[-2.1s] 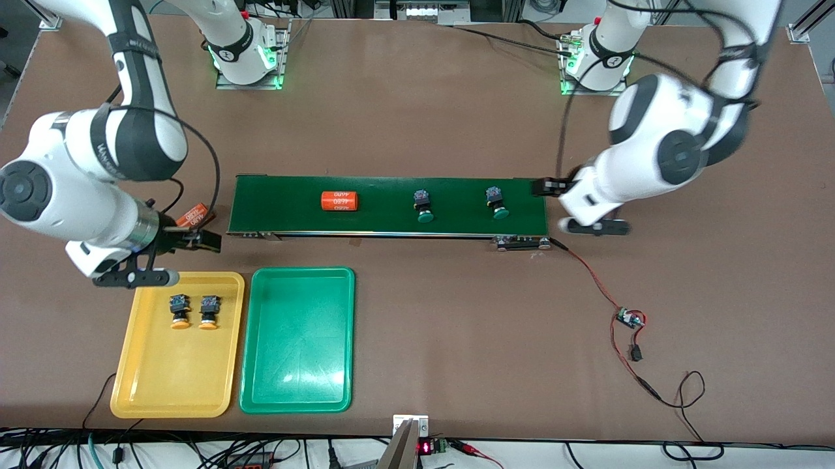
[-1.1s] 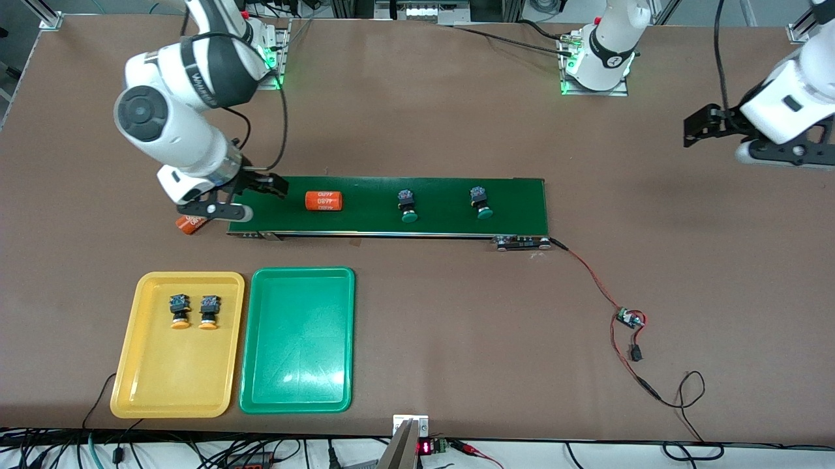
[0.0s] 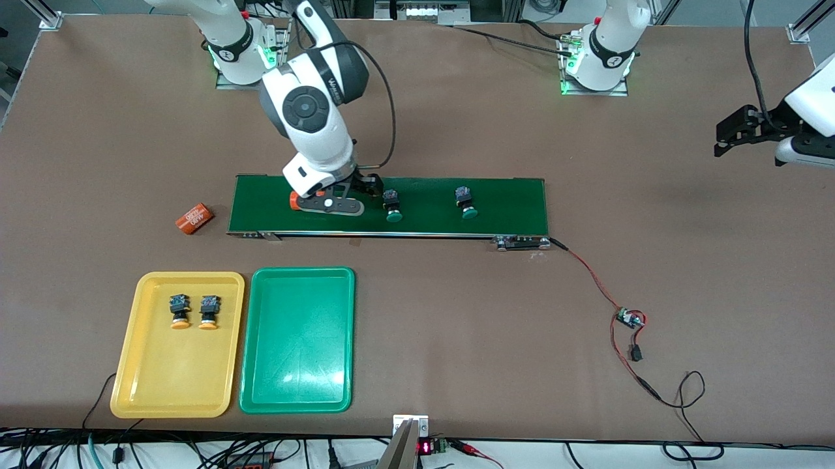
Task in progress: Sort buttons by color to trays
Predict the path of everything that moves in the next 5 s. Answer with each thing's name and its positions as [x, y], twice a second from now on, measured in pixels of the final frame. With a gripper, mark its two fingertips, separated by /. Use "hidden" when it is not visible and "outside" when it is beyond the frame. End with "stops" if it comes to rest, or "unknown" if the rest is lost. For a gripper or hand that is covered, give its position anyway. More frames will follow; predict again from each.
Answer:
green push button: [391, 206] [385, 206] [378, 206] [371, 206] [365, 206] [342, 223] [287, 276] [269, 309] [276, 320] [279, 322] [282, 323]
green push button: [465, 202] [458, 202] [451, 202] [444, 202] [437, 202] [430, 201] [422, 201] [415, 201] [408, 201] [400, 201] [393, 201]
orange cylinder: [308, 201] [301, 201] [295, 201] [287, 199] [280, 199] [274, 199] hidden hidden hidden [241, 199] [232, 200]
robot's right gripper: [333, 194]/[371, 198] [342, 199]/[380, 200] [353, 195]/[388, 194] [348, 202]/[383, 202] [356, 205]/[372, 205] [346, 221]/[361, 223] [282, 271]/[298, 276] [264, 306]/[281, 311] [265, 324]/[281, 327] [274, 322]/[291, 325] [265, 318]/[300, 324]

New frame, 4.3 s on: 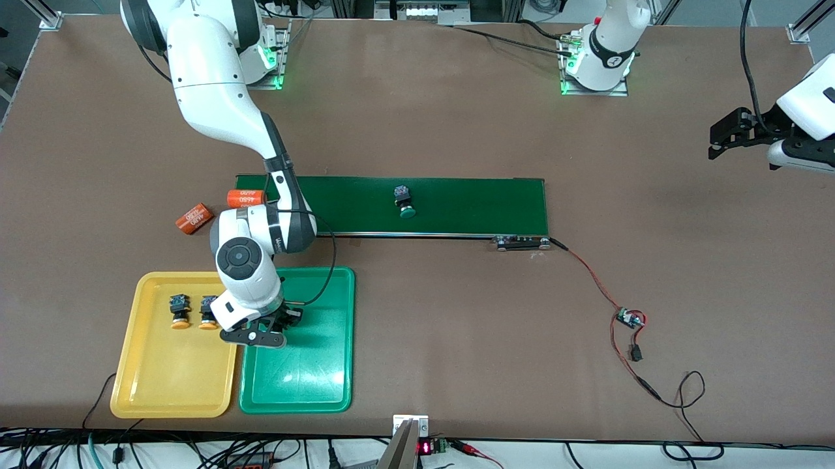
green push button: [403, 201] [396, 201] [389, 201] [382, 201] [374, 201] [367, 201] [360, 201] [354, 201] [347, 202] [331, 225] [307, 266]
orange cylinder: [245, 198] [236, 199] [226, 201] [217, 202] [215, 191] [219, 182] [223, 173] stops
orange cylinder: [194, 218] [194, 218] [194, 218] [194, 218] [175, 211] [169, 205] [164, 201] [164, 200] [163, 199] [159, 195] [156, 191]
robot's right gripper: [268, 324]/[284, 326] [268, 320]/[297, 325] [266, 315]/[302, 320] [283, 270]/[319, 277] [295, 221]/[331, 225] [322, 196]/[358, 199] [332, 190]/[368, 193] [330, 197]/[364, 201] [340, 203]/[355, 205] [328, 224]/[343, 226] [303, 271]/[319, 276]

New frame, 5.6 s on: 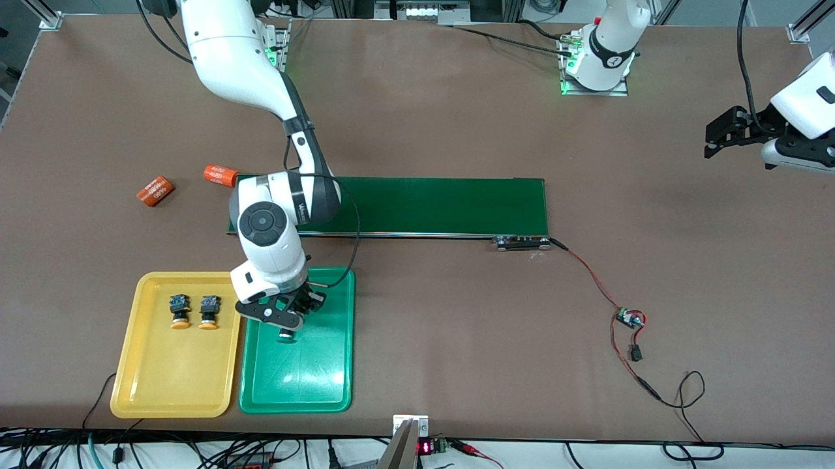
green push button: [295, 307] [303, 320] [311, 323] stops
robot's right gripper: [291, 307]/[307, 311] [296, 323]/[310, 328] [303, 325]/[317, 329] [296, 323]/[324, 331] [276, 311]/[312, 323] [255, 299]/[296, 306] [128, 270]/[173, 278] [31, 217]/[82, 221] [16, 189]/[70, 192] [24, 182]/[78, 186] [25, 164]/[77, 168]

